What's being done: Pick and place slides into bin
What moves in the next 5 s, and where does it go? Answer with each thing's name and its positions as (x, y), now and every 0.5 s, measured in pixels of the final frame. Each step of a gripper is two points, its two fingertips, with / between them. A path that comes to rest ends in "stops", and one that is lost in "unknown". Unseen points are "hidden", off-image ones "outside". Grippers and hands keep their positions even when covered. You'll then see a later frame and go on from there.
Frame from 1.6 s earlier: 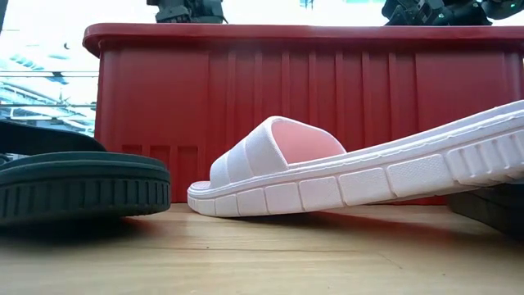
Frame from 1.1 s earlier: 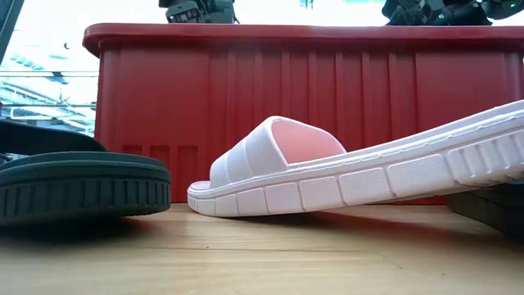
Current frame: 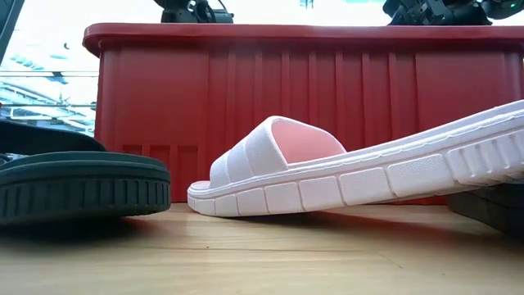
left gripper: (195, 74)/(213, 74) (196, 79)/(214, 79) (196, 85)/(214, 85) (193, 67)/(207, 67) (188, 43)/(198, 43) (193, 14)/(196, 11) outside outside outside outside outside
right gripper: (386, 70)/(407, 72) (386, 70)/(407, 72) (386, 70)/(407, 72) (382, 53)/(397, 55) (377, 33)/(385, 34) (385, 2)/(389, 3) outside outside outside outside (344, 26)/(373, 34)

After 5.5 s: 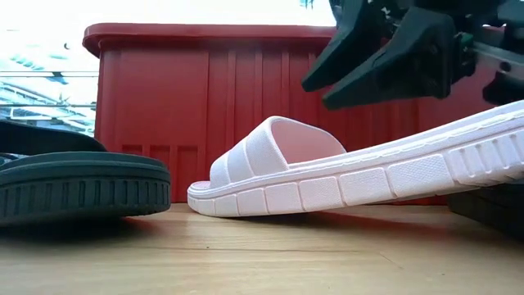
pink slide sandal: (364, 164) (364, 164) (359, 166) (350, 149) (343, 101) (340, 72) hidden hidden hidden hidden hidden
right gripper: (304, 87)/(325, 104) (296, 101)/(313, 118) (294, 120)/(310, 139) (286, 114)/(300, 130) (281, 72)/(292, 79) (278, 47)/(287, 49) outside outside outside outside outside

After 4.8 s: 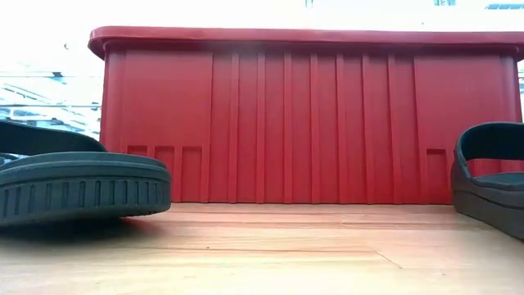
right gripper: outside outside (295, 81)/(306, 84) (291, 107)/(302, 110) outside outside outside outside outside outside (274, 37)/(307, 48)

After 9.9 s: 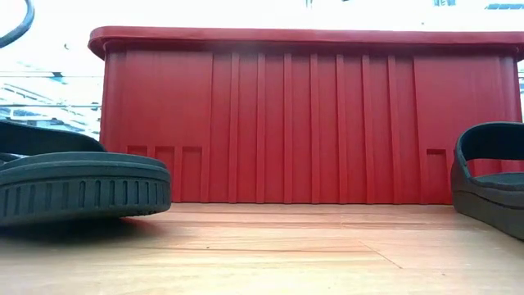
black slide sandal: (70, 176) (70, 176) (70, 176) (65, 176) (60, 176) stops

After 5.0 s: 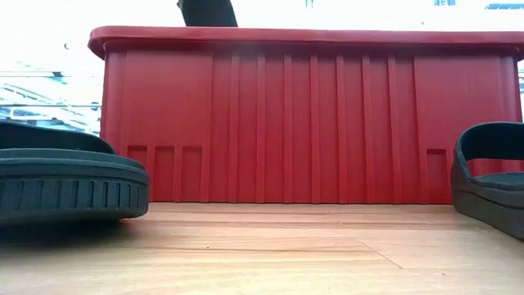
black slide sandal: (210, 20) (184, 45) hidden hidden hidden hidden hidden hidden hidden hidden hidden
left gripper: outside (190, 45)/(201, 43) (196, 102)/(208, 101) (193, 104)/(210, 103) (190, 107)/(213, 105) (184, 107)/(219, 105) (187, 100)/(223, 98) (187, 82)/(221, 79) (201, 56)/(221, 52) (215, 30)/(221, 26) outside

